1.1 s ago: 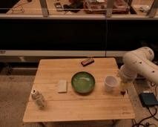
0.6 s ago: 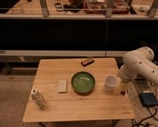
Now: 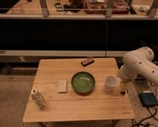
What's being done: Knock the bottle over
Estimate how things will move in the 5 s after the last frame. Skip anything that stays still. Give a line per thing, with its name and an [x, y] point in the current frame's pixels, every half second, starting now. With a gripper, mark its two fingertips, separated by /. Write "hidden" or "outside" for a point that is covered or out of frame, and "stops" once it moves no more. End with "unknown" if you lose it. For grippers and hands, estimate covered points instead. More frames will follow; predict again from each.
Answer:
robot's right gripper: [121, 90]/[117, 75] [121, 90]/[117, 75] [121, 89]/[117, 74] [98, 78]/[90, 62] [66, 90]/[54, 73] [60, 93]/[47, 76] [59, 93]/[46, 76] [36, 86]/[21, 71] [23, 69]/[9, 56] [19, 64]/[16, 61] [7, 79]/[6, 78]

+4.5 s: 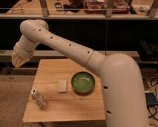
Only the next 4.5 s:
white plastic bottle: [39, 99] [39, 99] [39, 99] [39, 99] [39, 99] [39, 99] [39, 99] [39, 99] [41, 95] [45, 87]
robot's right gripper: [19, 64]/[16, 61] [7, 79]/[6, 78] [6, 97]/[5, 96] [9, 106]/[8, 106] [15, 110]/[13, 109] [15, 112]/[14, 111] [15, 111]/[14, 110] [18, 109]/[16, 108] [31, 98]/[29, 97] [70, 74]/[69, 73]

